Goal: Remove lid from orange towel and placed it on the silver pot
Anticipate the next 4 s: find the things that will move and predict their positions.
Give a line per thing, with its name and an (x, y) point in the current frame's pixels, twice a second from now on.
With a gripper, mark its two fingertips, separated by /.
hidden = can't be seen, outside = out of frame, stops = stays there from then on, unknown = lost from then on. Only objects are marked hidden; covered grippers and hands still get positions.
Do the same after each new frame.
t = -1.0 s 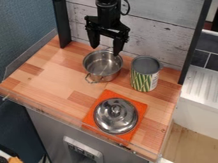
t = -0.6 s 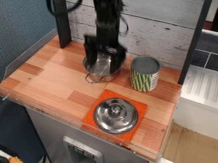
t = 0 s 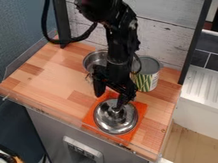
silver pot lid: (116, 116) (114, 115) (113, 100) (118, 66) (111, 54) (102, 56) (100, 60) (102, 63) (104, 63)
black robot gripper: (98, 97)/(119, 108) (103, 105)/(118, 114) (108, 97)/(116, 101) (112, 62)/(121, 65) (106, 50)/(115, 52) (98, 52)/(106, 55) (96, 56)/(103, 58) (98, 60)/(106, 62) (98, 60)/(111, 64)

